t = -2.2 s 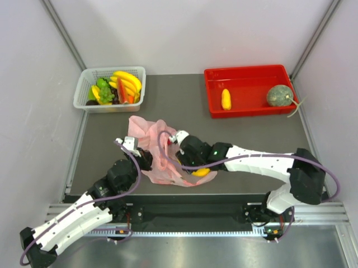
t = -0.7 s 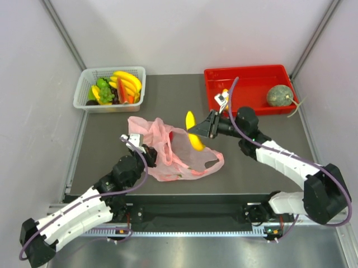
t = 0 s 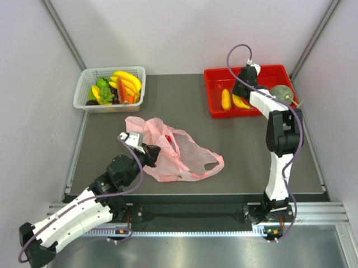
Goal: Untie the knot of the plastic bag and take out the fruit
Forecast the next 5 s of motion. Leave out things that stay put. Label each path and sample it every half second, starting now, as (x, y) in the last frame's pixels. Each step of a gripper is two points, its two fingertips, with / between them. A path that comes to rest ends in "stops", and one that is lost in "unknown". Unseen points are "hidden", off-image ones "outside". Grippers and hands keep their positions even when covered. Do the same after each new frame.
pink plastic bag: (171, 151) (169, 151) (167, 155) (166, 157) (167, 157) (165, 155) (163, 151) (161, 148) (157, 146) stops
red apple: (166, 138) (166, 136) (164, 139) (165, 143) (166, 144) hidden (161, 135) hidden hidden (157, 132) (157, 131)
robot's left gripper: (161, 145)/(161, 145) (160, 143)/(160, 143) (155, 143)/(155, 143) (153, 145)/(153, 145) (159, 143)/(159, 143) (154, 141)/(154, 141) (161, 146)/(161, 146) (157, 147)/(157, 147) (140, 147)/(140, 147) (142, 153)/(142, 153) (143, 154)/(143, 154)
robot's right gripper: (234, 91)/(239, 92) (231, 86)/(248, 90) (199, 119)/(212, 115) (189, 157)/(189, 157) (167, 164)/(173, 159) (158, 149)/(174, 141) (152, 140)/(169, 135) (153, 139)/(169, 136) (153, 137)/(168, 134) (144, 130)/(159, 126) (147, 129)/(160, 127)

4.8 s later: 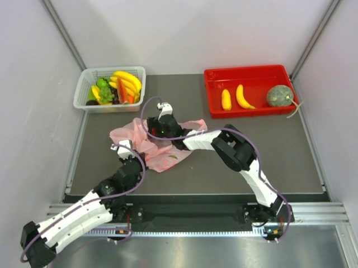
pink plastic bag: (157, 144) (158, 144) (160, 144) (163, 143) (165, 144) (166, 144) (166, 145) (162, 147) (158, 152) (156, 155) (153, 157)
yellow banana: (243, 98) (243, 98) (243, 98) (243, 98) (243, 98) (245, 98) (251, 97) stops
red apple: (155, 131) (161, 133) (174, 134) (200, 105) (221, 93) (222, 103) (229, 104) hidden (233, 106) stops
short oblong yellow fruit: (226, 99) (226, 99) (226, 99) hidden (227, 100) (234, 101) (244, 102) hidden (244, 102) stops
robot's left gripper: (143, 153)/(143, 153) (143, 155)/(143, 155) (144, 154)/(144, 154) (150, 152)/(150, 152) (158, 154)/(158, 154) (160, 153)/(160, 153) (156, 151)/(156, 151) (134, 152)/(151, 148) (125, 149)/(141, 142) (115, 154)/(123, 148) (109, 162)/(124, 149)
robot's right gripper: (145, 130)/(159, 127) (157, 133)/(169, 130) (168, 146)/(175, 139) (200, 102)/(210, 96) (216, 94)/(229, 95) (216, 100)/(230, 101) (221, 99)/(239, 98) (179, 119)/(195, 109) (161, 158)/(168, 148) (155, 150)/(157, 147) (151, 150)/(159, 144)

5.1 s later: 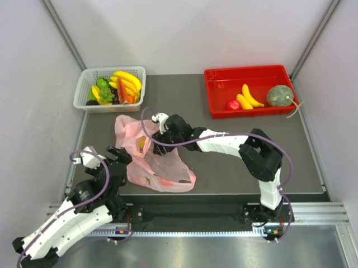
pink plastic bag: (153, 157) (155, 156) (162, 157) (167, 157) (173, 156) (182, 155) (192, 153) (194, 149) (191, 144) (190, 142) (196, 150)
pale yellow pear: (142, 142) hidden hidden hidden hidden hidden hidden hidden (175, 132) (173, 130) (187, 136)
robot's left gripper: (110, 162)/(124, 149) (108, 156)/(121, 143) (116, 156)/(134, 146) (128, 147)/(139, 143) (144, 140)/(144, 140) (163, 140)/(163, 140) (172, 146)/(172, 146) (173, 157)/(173, 157) stops
robot's right gripper: (154, 152)/(162, 145) (169, 161)/(176, 156) (182, 159)/(189, 154) (189, 160)/(196, 155) (186, 159)/(191, 154) (180, 154)/(186, 150) (178, 142)/(193, 137) (173, 133)/(189, 130) (166, 135)/(181, 130) (164, 132)/(175, 129) (181, 136)/(194, 133)

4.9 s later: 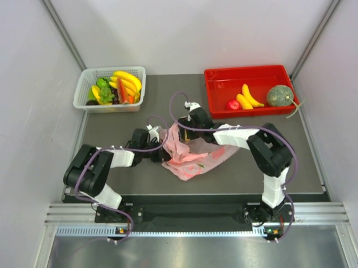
pink plastic bag: (196, 150) (195, 157) (194, 158) (200, 160) (203, 161) (204, 164) (204, 165) (201, 165) (196, 148) (181, 150) (166, 141)
pale yellow pear: (186, 135) (200, 149) (202, 154) (206, 156) (210, 157) (211, 158) (210, 159) (208, 155) (226, 115) (219, 135) (228, 134)
robot's left gripper: (173, 159)/(173, 159) (168, 152)/(168, 152) (166, 146)/(166, 146) (172, 149)/(172, 149) (172, 152)/(172, 152) (174, 151)/(174, 151) (174, 151)/(174, 151) (172, 148)/(172, 148) (163, 142)/(163, 142) (150, 136)/(150, 136) (133, 127)/(133, 127)
robot's right gripper: (178, 135)/(190, 133) (193, 154)/(203, 148) (195, 158)/(204, 152) (197, 161)/(210, 152) (201, 154)/(217, 145) (202, 157)/(218, 147) (205, 158)/(214, 152) (205, 156)/(213, 148) (224, 115)/(234, 110) (216, 135)/(224, 130) (223, 139)/(233, 135)

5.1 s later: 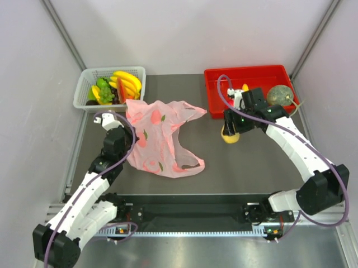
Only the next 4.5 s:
pink plastic bag: (162, 138) (169, 145) (171, 150) (174, 154) (173, 155) (173, 156) (174, 158) (169, 159) (166, 159) (166, 160)
pale yellow pear: (230, 133) (228, 83) (221, 92) (219, 93) (217, 94) stops
robot's left gripper: (133, 128)/(133, 128) (141, 135)/(141, 135) (143, 140)/(143, 140) (147, 143)/(147, 143) (146, 143)/(146, 143) (146, 141)/(146, 141) (150, 142)/(150, 142) (142, 139)/(158, 141) (139, 137)/(155, 140) (136, 135)/(152, 138)
robot's right gripper: (226, 133)/(236, 129) (224, 81)/(235, 80) (216, 90)/(226, 89) (213, 93)/(225, 92) (211, 95)/(228, 92) (227, 86)/(248, 83) (245, 116)/(266, 109) (257, 130)/(279, 122) (264, 131)/(288, 123) (267, 135)/(291, 127)

